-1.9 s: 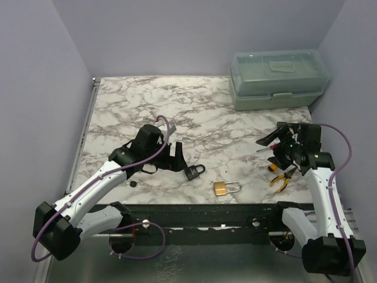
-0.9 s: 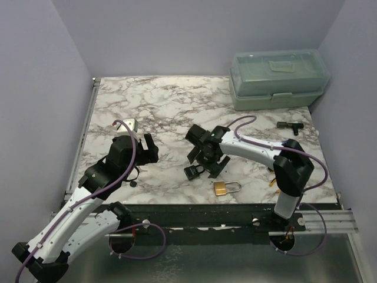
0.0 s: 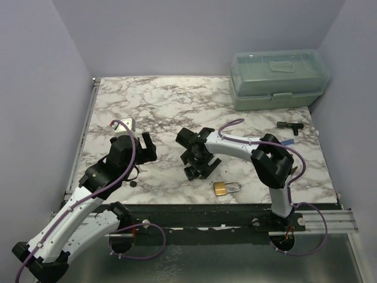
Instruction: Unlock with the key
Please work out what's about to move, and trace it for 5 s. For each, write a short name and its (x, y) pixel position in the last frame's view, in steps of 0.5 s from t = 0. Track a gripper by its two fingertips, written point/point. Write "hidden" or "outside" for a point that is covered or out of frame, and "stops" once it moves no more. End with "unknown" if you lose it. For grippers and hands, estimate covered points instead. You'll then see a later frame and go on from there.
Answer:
black padlock: (194, 172) (195, 167) (195, 162) (198, 157) (214, 159) (230, 160) (240, 163) (242, 163) (243, 164) (231, 163) (212, 159)
key with black head: (135, 184) (135, 184) (135, 184) (135, 184) (135, 184) (135, 184) (135, 184) (135, 184) (135, 185) (150, 184) (165, 180)
robot's left gripper: (135, 149)/(155, 146) (134, 149)/(154, 146) (133, 149)/(153, 146) (134, 152)/(153, 147) (128, 171)/(144, 156) (128, 193)/(135, 176) (130, 193)/(135, 179) (129, 190)/(133, 181) (131, 189)/(133, 184) (143, 186)/(145, 181) (160, 182)/(162, 177)
robot's right gripper: (187, 165)/(202, 178) (190, 171)/(198, 178) (187, 165)/(196, 171) (191, 149)/(198, 155) (207, 151)/(215, 157) (224, 154)/(233, 160) (237, 157)/(246, 163) (240, 159)/(249, 165) (240, 159)/(249, 166) (231, 159)/(241, 163) (207, 160)/(217, 162)

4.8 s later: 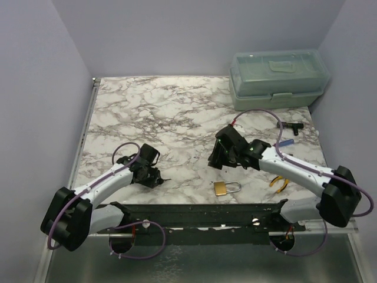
black padlock: (216, 160) (204, 157) (202, 155) hidden hidden hidden hidden hidden hidden hidden hidden
key with black head: (164, 180) (167, 180) (166, 182) (168, 181) (171, 178) (172, 178) (175, 176) (177, 173) (179, 170) (181, 159) (180, 164)
robot's left gripper: (158, 183)/(159, 178) (162, 182)/(163, 177) (161, 184)/(162, 179) (160, 186)/(161, 181) (165, 179)/(167, 174) (167, 179)/(169, 174) (168, 178)/(170, 172) (168, 177)/(170, 172) (163, 178)/(169, 162) (169, 158)/(173, 156) (177, 159)/(179, 161)
robot's right gripper: (212, 159)/(222, 162) (200, 158)/(210, 160) (197, 156)/(209, 158) (194, 153)/(209, 155) (177, 173)/(187, 171) (173, 174)/(181, 171) (173, 176)/(177, 175) (175, 175)/(175, 175) (180, 170)/(180, 170) (185, 159)/(185, 159) (183, 163)/(183, 163)

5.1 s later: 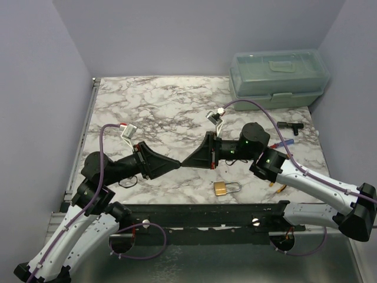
black padlock: hidden hidden hidden hidden (201, 155) (201, 155) (202, 155) (203, 154) (204, 154) (214, 138) (211, 141)
key with black head: (180, 165) (179, 165) (179, 165) (178, 165) (170, 156) (160, 154) (157, 154) (156, 154) (155, 154) (167, 142) (177, 143)
robot's left gripper: (178, 161)/(179, 163) (178, 162)/(179, 163) (179, 163)/(179, 164) (179, 164)/(179, 164) (170, 154)/(171, 154) (159, 155)/(160, 154) (155, 154)/(156, 154) (155, 154)/(156, 154) (155, 154)/(155, 154) (163, 141)/(163, 141) (177, 139)/(177, 139)
robot's right gripper: (183, 163)/(183, 163) (181, 164)/(181, 164) (181, 164)/(181, 164) (181, 163)/(181, 163) (184, 142)/(201, 143) (196, 158)/(216, 159) (196, 156)/(215, 156) (197, 156)/(210, 156) (200, 155)/(211, 156) (212, 130)/(219, 139) (211, 126)/(214, 137)

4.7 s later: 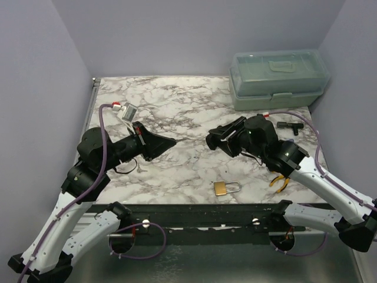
black padlock: (214, 141) (208, 141) (202, 140) (197, 141) (196, 144) (195, 146) stops
key with black head: (176, 141) (178, 144) (179, 147) (179, 150) (178, 152) (179, 150) (180, 150) (180, 150) (181, 150) (181, 150) (184, 150)
robot's left gripper: (174, 140)/(175, 140) (177, 139)/(178, 139) (179, 145)/(179, 145) (178, 150)/(178, 150) (177, 150)/(177, 150) (178, 150)/(178, 150) (179, 148)/(180, 148) (180, 149)/(181, 149) stops
robot's right gripper: (212, 132)/(216, 142) (206, 125)/(209, 137) (198, 129)/(201, 141) (193, 134)/(197, 147) (191, 139)/(196, 151) (191, 141)/(195, 153) (191, 143)/(195, 155) stops

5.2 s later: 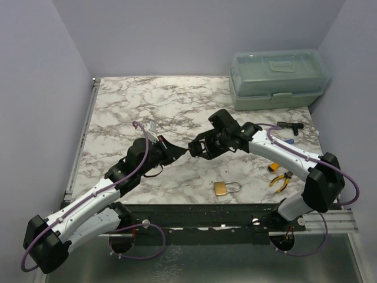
key with black head: (185, 150) (186, 152) (189, 150) (192, 149) (191, 149) (192, 148) (190, 150) (188, 151) (190, 150) (192, 149) (193, 147)
robot's left gripper: (184, 149)/(184, 149) (186, 151)/(186, 151) (189, 149)/(189, 149) (193, 149)/(193, 149) (191, 149)/(191, 149) (192, 148)/(192, 148) (191, 150)/(191, 150) (189, 151)/(190, 151) (191, 150)/(192, 150) (193, 147)/(194, 147) (194, 146)/(194, 146)
robot's right gripper: (194, 144)/(198, 155) (195, 145)/(199, 156) (197, 144)/(202, 155) (200, 143)/(204, 154) (199, 141)/(203, 152) (199, 140)/(204, 151) (197, 141)/(202, 152) (197, 141)/(202, 152) (198, 141)/(203, 152) (198, 138)/(203, 149) (199, 138)/(203, 149)

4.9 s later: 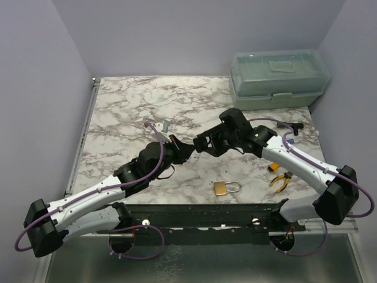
robot's left gripper: (194, 146)/(194, 146) (194, 146)/(194, 146) (196, 144)/(196, 144) (197, 143)/(197, 143) (193, 143)/(196, 143) (176, 150)/(192, 151) (175, 157)/(186, 157) (181, 155)/(190, 155) (187, 153)/(194, 154) (194, 151)/(195, 151) (193, 150)/(199, 151)

